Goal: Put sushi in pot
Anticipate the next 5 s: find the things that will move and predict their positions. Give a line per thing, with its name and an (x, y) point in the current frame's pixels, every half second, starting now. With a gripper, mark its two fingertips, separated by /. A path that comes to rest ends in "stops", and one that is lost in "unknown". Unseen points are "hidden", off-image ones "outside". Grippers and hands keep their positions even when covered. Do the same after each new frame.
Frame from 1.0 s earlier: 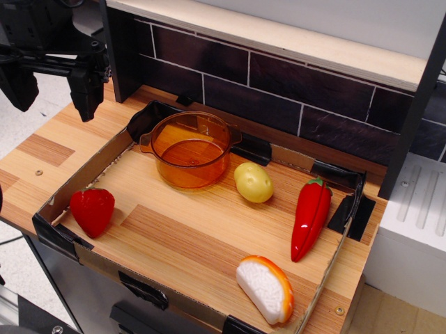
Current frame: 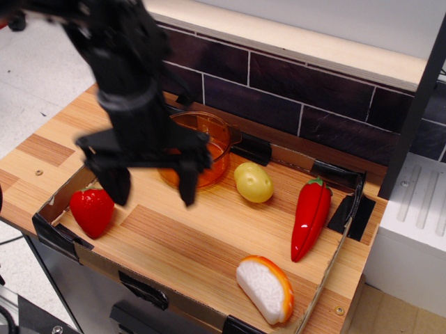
orange and white toy sushi: (266, 289) (266, 289) (266, 289) (266, 289) (270, 288) (266, 254) (222, 145) (202, 119) (185, 121) (189, 134) (180, 156)
black robot gripper: (121, 205)/(189, 205) (183, 258)/(250, 242) (232, 291)/(295, 261) (243, 307)/(301, 274) (251, 309)/(295, 284) (246, 274)/(291, 246) (207, 166)/(242, 138) (189, 137)/(220, 112) (174, 141)/(203, 116) (178, 150)/(208, 124) (171, 160)/(208, 127)

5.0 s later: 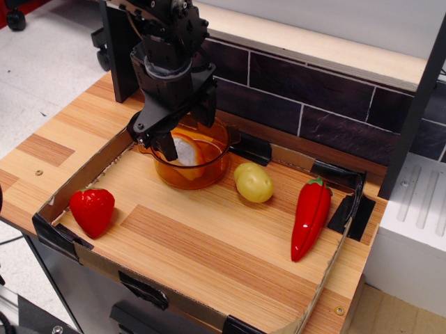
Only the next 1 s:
black robot gripper: (171, 160)/(208, 127) (174, 140)/(216, 103) (168, 113)/(225, 68)

